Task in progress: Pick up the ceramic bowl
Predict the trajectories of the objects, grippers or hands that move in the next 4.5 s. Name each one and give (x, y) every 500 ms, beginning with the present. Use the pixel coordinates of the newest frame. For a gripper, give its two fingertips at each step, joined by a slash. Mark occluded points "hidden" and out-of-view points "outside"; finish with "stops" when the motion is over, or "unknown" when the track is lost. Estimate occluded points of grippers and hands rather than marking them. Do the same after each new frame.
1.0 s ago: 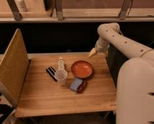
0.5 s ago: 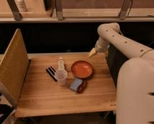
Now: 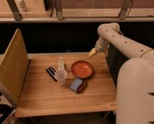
orange ceramic bowl: (82, 69) (82, 69) (82, 69) (82, 69) (82, 69) (82, 69) (82, 69) (82, 70) (80, 70) (78, 67)
robot's right gripper: (90, 58)/(104, 57) (90, 58)/(104, 57) (90, 58)/(104, 56) (85, 62)/(99, 58) (82, 65)/(95, 63) (81, 66)/(94, 64) (83, 67)/(95, 65) (81, 72)/(92, 70) (84, 70)/(88, 70) (86, 65)/(87, 65)

